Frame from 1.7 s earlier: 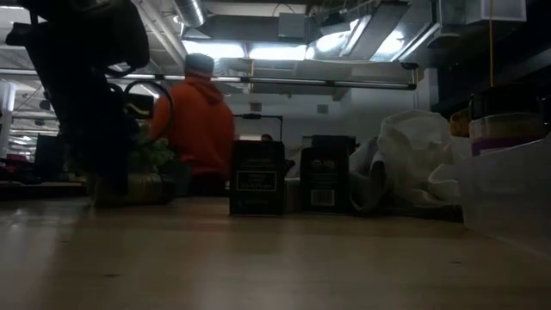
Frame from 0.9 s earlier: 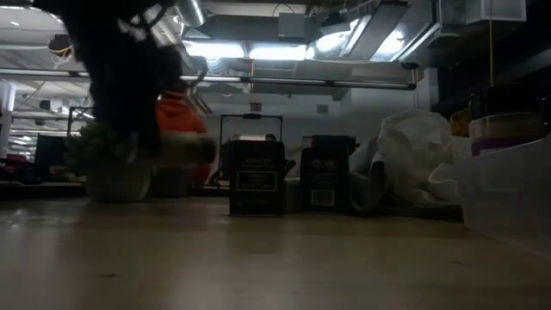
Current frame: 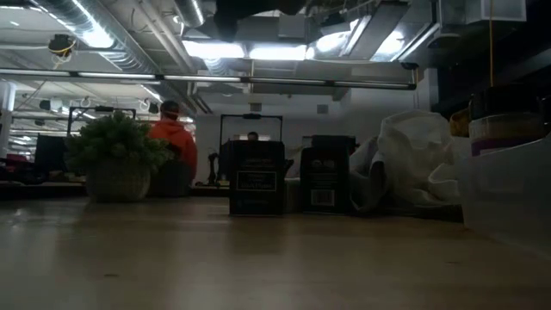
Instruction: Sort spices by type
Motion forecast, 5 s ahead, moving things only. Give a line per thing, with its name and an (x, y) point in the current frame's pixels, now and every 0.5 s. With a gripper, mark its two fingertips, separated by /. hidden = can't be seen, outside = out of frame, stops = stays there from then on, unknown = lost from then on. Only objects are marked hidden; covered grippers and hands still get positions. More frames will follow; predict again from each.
clear spice jar with black lid: hidden hidden hidden hidden hidden hidden hidden (527, 24) (538, 63) (536, 97) (533, 122)
robot's left gripper: outside outside outside outside outside outside (332, 6)/outside (330, 14)/outside (329, 17)/outside (327, 23)/outside (327, 23)/outside
robot's right gripper: outside outside outside outside outside outside outside outside/(490, 4) (525, 37)/(498, 71) (539, 52)/(505, 86) (549, 55)/(510, 90)

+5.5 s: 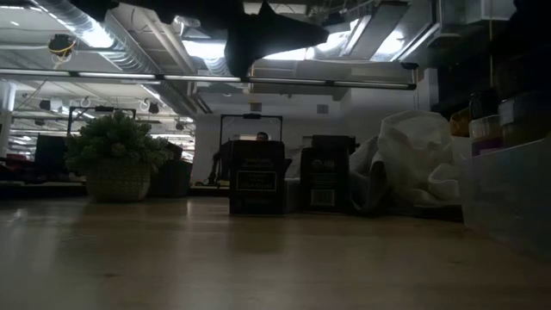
dark spice tin with framed label: (257, 177) (257, 177) (257, 177) (257, 177) (240, 156) (223, 135) (210, 118) hidden hidden hidden hidden
robot's left gripper: (330, 34)/outside (318, 32)/outside (289, 102)/(297, 84) (263, 146)/(268, 140) (259, 163)/(263, 161) (261, 163)/(262, 162) (193, 84)/(189, 72) outside outside outside outside
robot's right gripper: outside/(505, 50) outside/(502, 34) outside/(490, 29) outside/(490, 28) outside/(489, 27) outside/(482, 23) outside/(480, 20) outside/(477, 11) outside outside outside

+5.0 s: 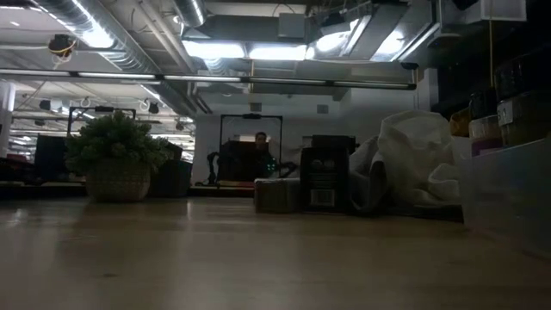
robot's left gripper: outside outside outside outside outside outside outside (43, 26)/outside (65, 20)/outside stops
robot's right gripper: outside outside outside outside outside outside outside (316, 16)/(330, 41) (293, 61)/(309, 79) (291, 92)/(305, 106) (303, 115)/(317, 124)

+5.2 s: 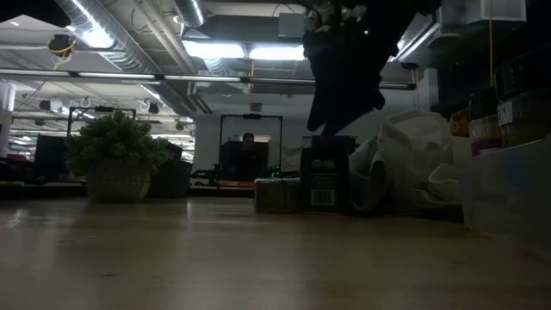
dark spice tin with barcode: (325, 180) (324, 180) (325, 180) (326, 180) (326, 180) (326, 180) (326, 180) (324, 179) (302, 164) (276, 142) (273, 132)
robot's left gripper: (66, 19)/outside (66, 19)/outside (66, 19)/outside (66, 19)/outside (66, 20)/outside (66, 20)/outside (65, 20)/outside (65, 20)/outside (66, 20)/outside (107, 15)/outside (210, 24)/outside
robot's right gripper: (310, 127)/(324, 135) (314, 144)/(328, 149) (315, 143)/(328, 150) (316, 144)/(327, 149) (306, 122)/(316, 130) (330, 133)/(335, 139) (338, 151)/(341, 155) (329, 155)/(332, 158) (326, 147)/(327, 154) (290, 109)/(290, 123) (291, 96)/(290, 111)

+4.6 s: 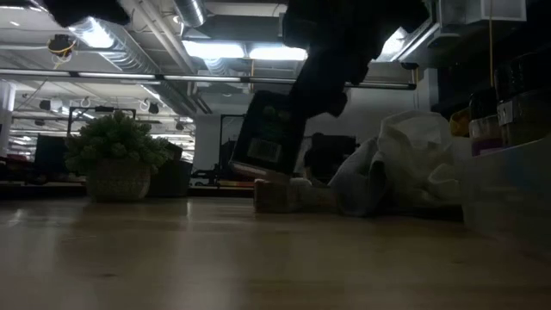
dark spice tin with barcode: (269, 136) (274, 131) (271, 133) (278, 135) (284, 137) (288, 133) (185, 102) (42, 55) hidden hidden hidden
robot's left gripper: (124, 17)/outside (234, 24)/outside (282, 88)/(287, 66) (285, 116)/(289, 99) (282, 142)/(287, 125) (293, 123)/(294, 110) (227, 102)/(223, 85) (63, 49)/(51, 27) outside outside outside
robot's right gripper: (287, 102)/(287, 117) (291, 96)/(290, 110) (290, 96)/(291, 112) (300, 105)/(301, 120) (304, 101)/(304, 118) (303, 97)/(302, 116) (300, 86)/(300, 119) (302, 86)/(301, 120) (302, 86)/(301, 120) (299, 89)/(299, 120) (298, 89)/(299, 120)

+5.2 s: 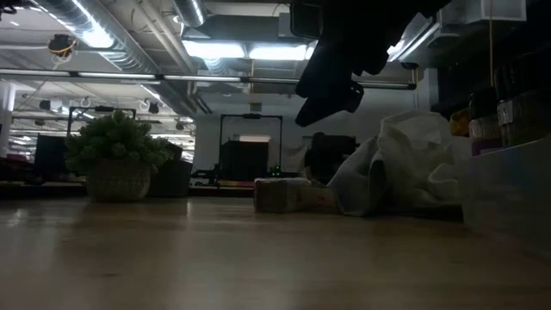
robot's left gripper: outside outside outside outside outside outside (124, 45)/(133, 15) (244, 34)/(257, 9) (285, 114)/(301, 104) (282, 142)/(300, 135) (271, 153)/(291, 147)
robot's right gripper: (297, 90)/(299, 121) (296, 92)/(298, 121) (296, 92)/(298, 121) (295, 91)/(297, 121) (295, 91)/(297, 121) (312, 57)/(310, 92) (361, 25)/(356, 55) (387, 41)/(382, 61) (414, 51)/(409, 64) stops

